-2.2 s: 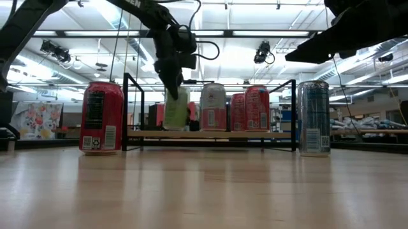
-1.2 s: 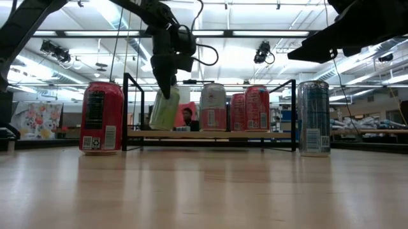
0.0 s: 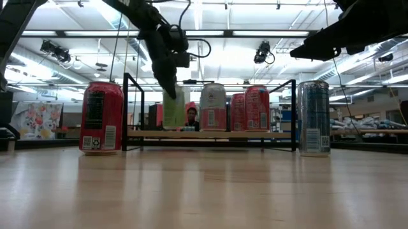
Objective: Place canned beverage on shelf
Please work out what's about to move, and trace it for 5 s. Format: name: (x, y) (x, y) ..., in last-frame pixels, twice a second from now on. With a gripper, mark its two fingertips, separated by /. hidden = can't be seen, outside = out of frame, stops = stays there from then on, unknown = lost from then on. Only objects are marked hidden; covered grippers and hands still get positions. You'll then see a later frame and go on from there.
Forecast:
red Coca-Cola can: (102, 118) (102, 118) (102, 118) (102, 118) (102, 118) (102, 118) (102, 118) (108, 118) (130, 119) (148, 119) (149, 119)
robot's left gripper: (177, 102)/(176, 99) (175, 105)/(174, 103) (178, 94)/(177, 94) (177, 64)/(176, 53) (127, 72)/(110, 61) (96, 52)/(90, 43) (92, 90)/(92, 86) (105, 110)/(106, 106) (125, 108)/(126, 101) (143, 101)/(141, 95) (156, 93)/(155, 86)

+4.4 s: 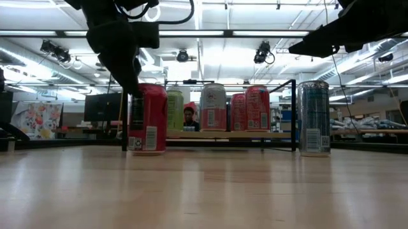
red Coca-Cola can: (148, 119) (149, 119) (149, 119) (152, 115) (159, 103) (166, 96) (168, 99) (169, 102) stops
robot's left gripper: (141, 102)/(138, 96) (151, 95)/(150, 88) (154, 95)/(158, 85) (155, 115)/(156, 113) (160, 110)/(160, 108) (172, 94)/(173, 92) (163, 103)/(170, 102) (166, 108)/(178, 107) (167, 109)/(179, 108) (165, 111)/(177, 111) (170, 98)/(181, 97)

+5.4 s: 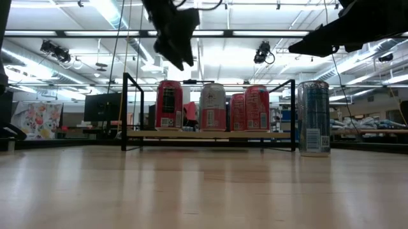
tall silver and blue can: (314, 118) (314, 118) (314, 118) (314, 118) (314, 118) (314, 118) (314, 118) (316, 118) (316, 118) (312, 116) (281, 102)
robot's left gripper: (183, 72)/(193, 68) (214, 60)/(222, 51) (216, 72)/(217, 70) (204, 71)/(201, 70) (198, 64)/(200, 57) (191, 75)/(194, 66) (177, 82)/(177, 74) (177, 86)/(176, 79) (177, 86)/(176, 78) (184, 72)/(183, 64) (153, 73)/(149, 69)
robot's right gripper: (302, 42)/(288, 51) (298, 42)/(288, 50) (277, 41)/(274, 51) (265, 63)/(263, 68) (298, 82)/(292, 85) (305, 108)/(301, 109) (298, 108)/(293, 109) (301, 100)/(292, 103) (318, 112)/(299, 112) (316, 111)/(303, 113) (276, 95)/(267, 100)

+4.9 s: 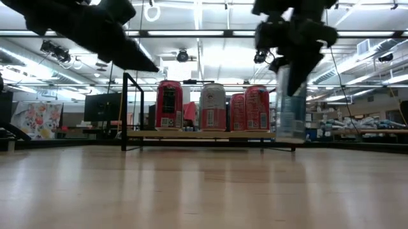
red Coca-Cola can: (170, 106) (170, 106) (170, 106) (170, 106) (170, 106) (171, 106) (173, 106) (179, 106) (185, 106) stops
tall silver and blue can: (291, 104) (238, 92) (250, 75) (276, 72) (297, 79) (300, 84) (297, 85) (296, 85) (295, 85) (285, 80) (273, 74)
robot's left gripper: (160, 69)/(155, 63) (144, 84)/(142, 78) (149, 92)/(154, 89) (158, 73)/(162, 72) (151, 78)/(151, 78) (155, 84)/(155, 83) (159, 103)/(159, 105) (166, 97)/(166, 99) (177, 97)/(179, 98) (173, 91)/(175, 93) (171, 63)/(170, 56)
robot's right gripper: (288, 96)/(279, 101) (237, 85)/(229, 89) (236, 58)/(229, 63) (273, 68)/(261, 74) (299, 74)/(284, 80) (301, 78)/(286, 84) (297, 75)/(283, 82) (296, 75)/(282, 81) (296, 74)/(281, 81) (291, 73)/(277, 79) (273, 64)/(262, 70)

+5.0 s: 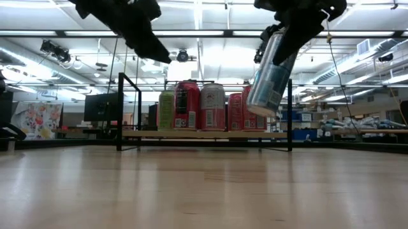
red Coca-Cola can: (187, 106) (187, 106) (187, 106) (187, 106) (187, 106) (186, 106) (179, 105) (159, 118) (147, 121) stops
tall silver and blue can: (273, 74) (258, 67) (244, 61) (229, 55) (231, 51) (225, 56) (215, 43) (207, 56) (199, 75) (203, 58) (207, 35)
robot's left gripper: (171, 63)/(170, 56) (198, 64)/(198, 57) (212, 88)/(214, 81) (221, 86)/(225, 80) (226, 77)/(228, 75) (224, 77)/(228, 75) (210, 75)/(212, 69) (211, 77)/(210, 76) (194, 100)/(188, 101) (196, 94)/(191, 96) (207, 56)/(207, 52)
robot's right gripper: (273, 64)/(262, 70) (260, 63)/(254, 70) (237, 49)/(235, 56) (225, 42)/(226, 51) (226, 43)/(227, 52) (221, 20)/(222, 29) (220, 16)/(218, 28) outside/(227, 15) (238, 13)/(235, 30) (243, 16)/(238, 33) (236, 11)/(228, 23)

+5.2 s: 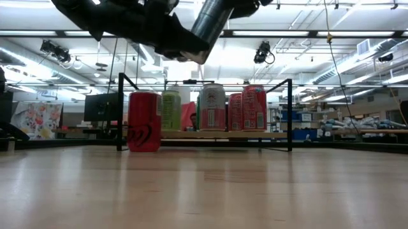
tall silver and blue can: (208, 27) (209, 24) (210, 24) (206, 32) (201, 42) (186, 51) (176, 56) (173, 55) (171, 55) (170, 59) (170, 59)
robot's left gripper: (209, 51)/(210, 46) (210, 46)/(212, 40) (210, 47)/(211, 42) (192, 39)/(194, 31) (160, 40)/(159, 29) (140, 49)/(139, 39) (132, 54)/(132, 48) (137, 51)/(139, 45) (152, 64)/(158, 62) (163, 76)/(168, 77) (158, 67)/(163, 66)
robot's right gripper: (222, 8)/(217, 20) (206, 4)/(205, 14) (205, 4)/(203, 12) (208, 7)/(206, 15) (199, 17)/(199, 24) (183, 33)/(184, 39) (172, 46)/(173, 49) (169, 39)/(171, 43) (169, 38)/(171, 42) (167, 46)/(169, 50) (167, 46)/(169, 50)

